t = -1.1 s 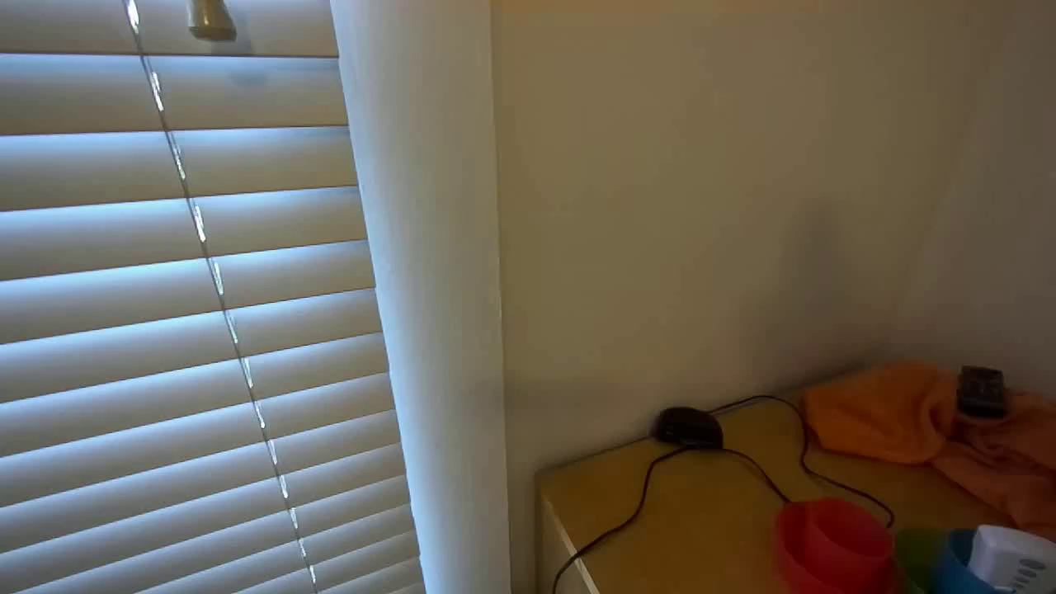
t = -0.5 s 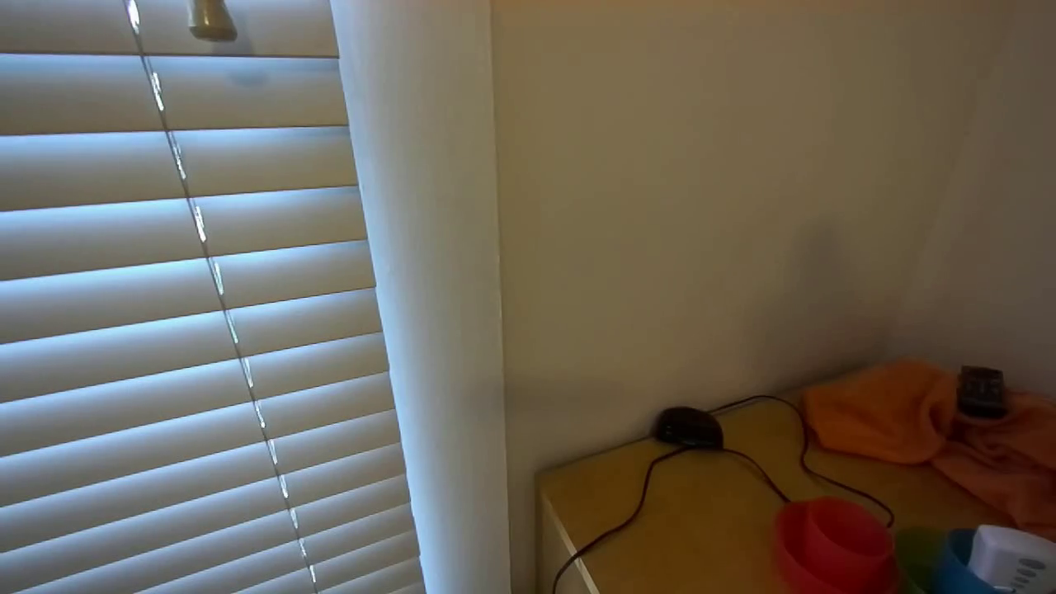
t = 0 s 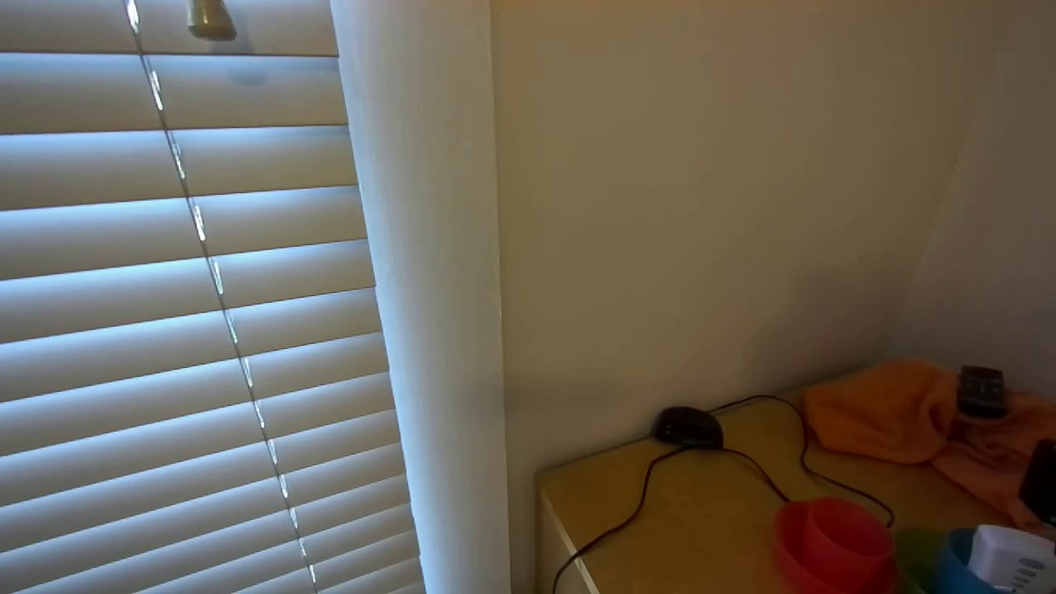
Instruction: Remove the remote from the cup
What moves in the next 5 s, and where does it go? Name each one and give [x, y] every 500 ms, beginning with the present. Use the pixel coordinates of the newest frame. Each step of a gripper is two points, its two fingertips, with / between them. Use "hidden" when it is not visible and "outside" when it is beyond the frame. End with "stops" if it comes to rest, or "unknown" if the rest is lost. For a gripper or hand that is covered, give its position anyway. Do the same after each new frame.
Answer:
white remote control: [1013, 566] [1013, 566] [1013, 566] [1013, 566] [1013, 567] [1014, 568] [1019, 565] [1035, 452] [1038, 441] [1048, 479] hidden
black robot gripper: outside [981, 545]/[1006, 535] [977, 545]/[1002, 535] [960, 531]/[998, 530] [969, 552]/[1016, 551] [982, 557]/[1030, 557] [1018, 536]/[1046, 543] [1044, 412]/[1054, 424] [1038, 388]/[1054, 401] outside outside

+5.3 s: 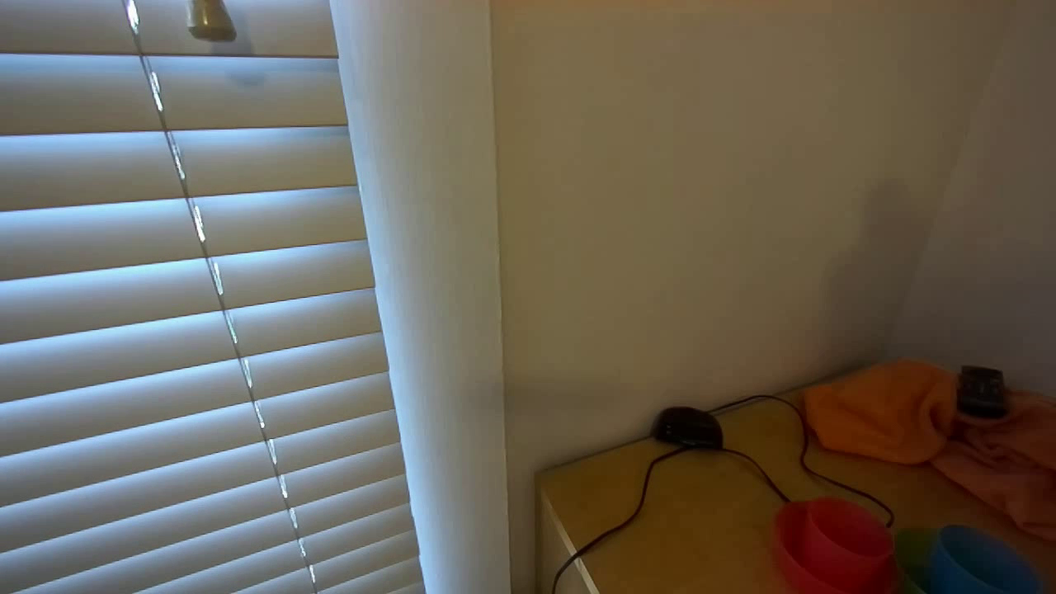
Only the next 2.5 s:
black robot gripper: outside outside [1040, 373]/[1054, 363] [1037, 376]/[1054, 366] [1024, 398]/[1048, 389] [1015, 392]/[1044, 384]

